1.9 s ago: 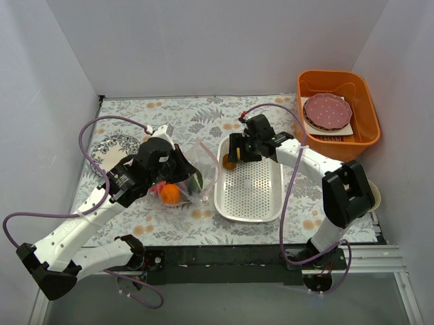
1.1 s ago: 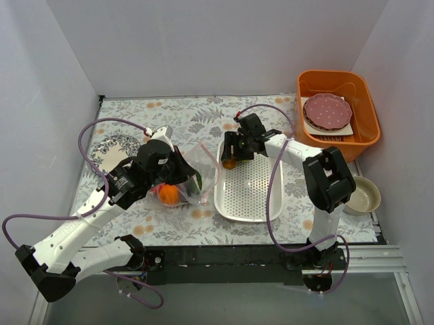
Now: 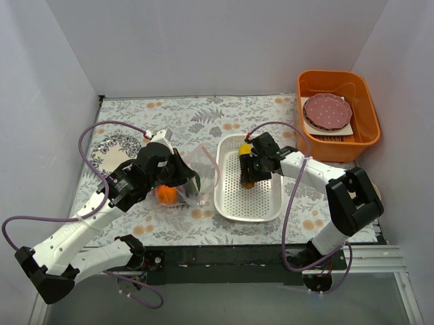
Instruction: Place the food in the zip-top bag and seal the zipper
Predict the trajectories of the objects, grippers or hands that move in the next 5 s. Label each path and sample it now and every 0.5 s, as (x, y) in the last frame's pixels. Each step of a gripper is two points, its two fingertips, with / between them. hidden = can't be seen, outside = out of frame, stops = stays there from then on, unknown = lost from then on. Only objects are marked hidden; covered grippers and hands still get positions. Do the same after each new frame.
brown kiwi fruit: (248, 181) (250, 184) (246, 181) (231, 170) (217, 174) (208, 174) (203, 183) (199, 187) stops
robot's right gripper: (241, 182)/(253, 180) (243, 186)/(257, 183) (243, 184)/(252, 182) (228, 172)/(237, 170) (210, 181)/(218, 178) (204, 176)/(217, 171) (228, 157)/(246, 155) (243, 154)/(261, 156) (241, 152)/(259, 155) (238, 149)/(256, 152) (241, 151)/(255, 153)

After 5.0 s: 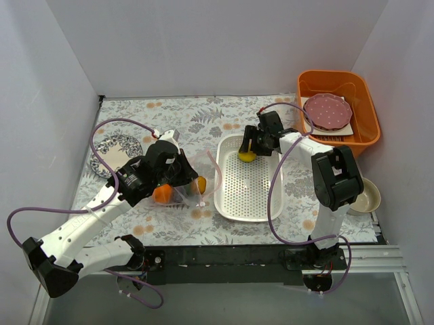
clear zip-top bag: (185, 180) (185, 180) (186, 180) (188, 180) (189, 180) (189, 181) (191, 181) (191, 181) (190, 179) (188, 165) (176, 169)
brown kiwi fruit: (198, 185) (198, 185) (199, 185) (201, 186) (202, 186) (203, 187) (202, 188) (201, 189) (200, 188) (189, 177) (166, 187)
yellow lemon: (247, 153) (249, 158) (249, 167) (232, 176) (219, 176) (212, 170) (214, 181) (214, 180) (212, 180) (199, 169) (175, 170)
orange fruit: (162, 194) (162, 194) (163, 194) (164, 194) (164, 194) (166, 194) (166, 194) (165, 194) (167, 193) (183, 187) (178, 198)
dark green avocado: (186, 186) (186, 186) (186, 186) (187, 186) (187, 186) (188, 186) (188, 187) (188, 187) (188, 183) (189, 159) (170, 174)
red apple: hidden hidden hidden hidden hidden hidden hidden hidden hidden (178, 175) (164, 195)
robot's left gripper: (196, 174)/(197, 174) (196, 175)/(198, 174) (198, 175)/(199, 174) (202, 175)/(203, 175) (206, 176)/(207, 176) (206, 176)/(207, 176) (204, 175)/(206, 175) (203, 176)/(204, 175) (202, 175)/(203, 175) (190, 161)/(191, 161) (164, 153)/(166, 153)
robot's right gripper: (241, 151)/(255, 153) (243, 156)/(257, 158) (243, 166)/(257, 166) (228, 177)/(241, 175) (213, 178)/(226, 176) (203, 168)/(218, 166) (212, 160)/(231, 157) (230, 183)/(239, 183) (226, 186)/(230, 186) (209, 155)/(209, 155) (191, 144)/(191, 144)

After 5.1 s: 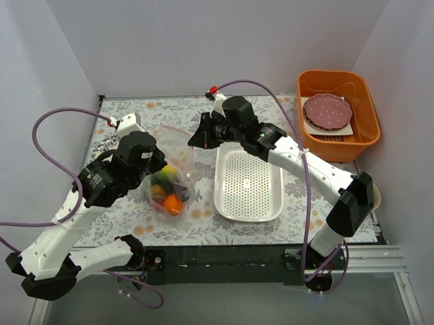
clear zip-top bag: (172, 172) (181, 177) (189, 184) (193, 185) (193, 186) stops
brown kiwi fruit: (158, 192) (170, 188) (178, 192) (179, 193) (180, 194) (180, 194) (180, 194) hidden hidden (181, 192) (181, 192)
yellow lemon: (167, 172) (185, 177) (195, 182) (197, 184) stops
dark green avocado: (162, 182) (175, 180) (179, 178) stops
red apple: (159, 203) (160, 195) (161, 193) (161, 194) hidden hidden hidden hidden hidden hidden hidden
light green fruit: (155, 180) (163, 176) hidden hidden hidden hidden (170, 176) stops
dark purple fruit: (182, 193) (189, 199) (189, 204) (189, 205) (189, 206) (189, 206) (189, 207) (189, 207) (189, 207) hidden hidden
robot's left gripper: (160, 154)/(163, 153) (191, 155)/(193, 155) (216, 175)/(220, 175) (211, 177)/(222, 177) (187, 183)/(200, 179) (188, 196)/(197, 192) (192, 205)/(200, 201) (196, 205)/(203, 201) (198, 208)/(207, 202) (204, 209)/(212, 200) (208, 210)/(214, 203)
robot's right gripper: (189, 142)/(189, 142) (212, 172)/(212, 172) (227, 178)/(228, 178) (229, 183)/(245, 186) (221, 179)/(236, 183) (222, 170)/(236, 176) (226, 171)/(230, 173) (220, 171)/(232, 178) (226, 178)/(226, 178) stops

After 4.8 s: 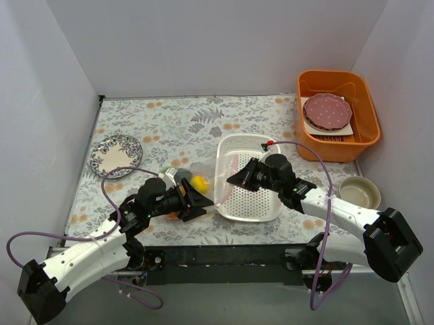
robot's left gripper: (206, 211)/(213, 203) (211, 207)/(215, 202) (213, 206)/(214, 204) (215, 204)/(215, 204) (214, 204)/(215, 204) (213, 203)/(214, 203) (213, 204)/(213, 203) (212, 203)/(212, 202) stops
robot's right gripper: (228, 179)/(228, 179) (228, 179)/(228, 179) (228, 179)/(228, 179) (230, 181)/(235, 184) (239, 180)/(247, 184) (231, 186)/(243, 194) (240, 182)/(253, 192) (237, 191)/(247, 199) (220, 198)/(229, 205) (215, 200)/(220, 204) (214, 202)/(217, 204)

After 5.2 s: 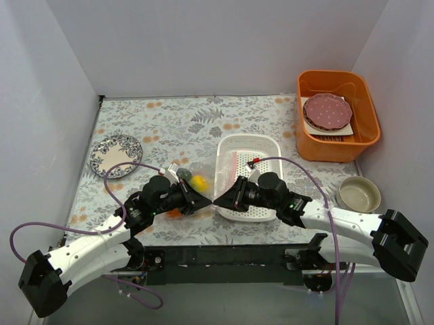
robot's right gripper: (214, 202)/(215, 203) (212, 202)/(215, 204) (214, 203)/(214, 203) (214, 201)/(215, 201) (215, 201)/(215, 202) (215, 200)/(216, 201) (216, 200)/(217, 201) (217, 200)/(218, 201) (219, 199)/(219, 199) (221, 196)/(221, 196) (223, 192)/(224, 193)

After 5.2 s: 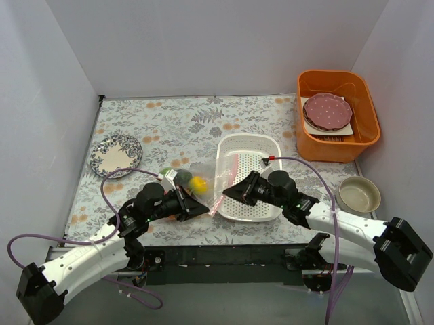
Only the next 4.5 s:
orange fruit: (174, 209) (174, 209) (174, 209) (174, 207) hidden hidden hidden (174, 199) (173, 198) hidden
robot's left gripper: (208, 210)/(209, 209) (206, 211)/(206, 210) (205, 209)/(205, 209) (203, 204)/(204, 204) (203, 204)/(204, 204) (202, 205)/(203, 205) (199, 209)/(199, 208) stops
robot's right gripper: (225, 191)/(225, 191) (228, 186)/(228, 187) (227, 182)/(228, 183) (228, 175)/(228, 176) (232, 173)/(233, 174) (237, 170)/(238, 171) (240, 166)/(240, 167) (242, 164)/(242, 165) (239, 158)/(240, 159) (247, 151)/(255, 158)

